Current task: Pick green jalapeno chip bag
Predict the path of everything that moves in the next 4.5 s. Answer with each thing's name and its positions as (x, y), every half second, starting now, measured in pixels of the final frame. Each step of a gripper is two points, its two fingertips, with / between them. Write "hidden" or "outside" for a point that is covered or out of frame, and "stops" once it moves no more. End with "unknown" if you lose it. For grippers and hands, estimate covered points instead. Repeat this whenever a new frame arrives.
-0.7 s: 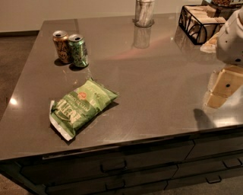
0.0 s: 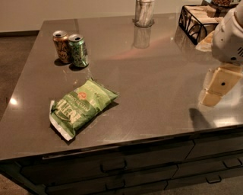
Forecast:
green jalapeno chip bag: (81, 108) (81, 108) (81, 108) (81, 108) (81, 108) (81, 108) (81, 108) (85, 102) (88, 88) (89, 75)
robot gripper with beige fingers: (204, 110)/(197, 48) (177, 107)/(168, 47) (147, 105)/(136, 48) (119, 107)/(107, 53) (98, 113)/(86, 62) (96, 118)/(82, 71) (96, 118)/(82, 77) (96, 108)/(89, 87) (97, 91)/(93, 80) (98, 77)/(95, 69)

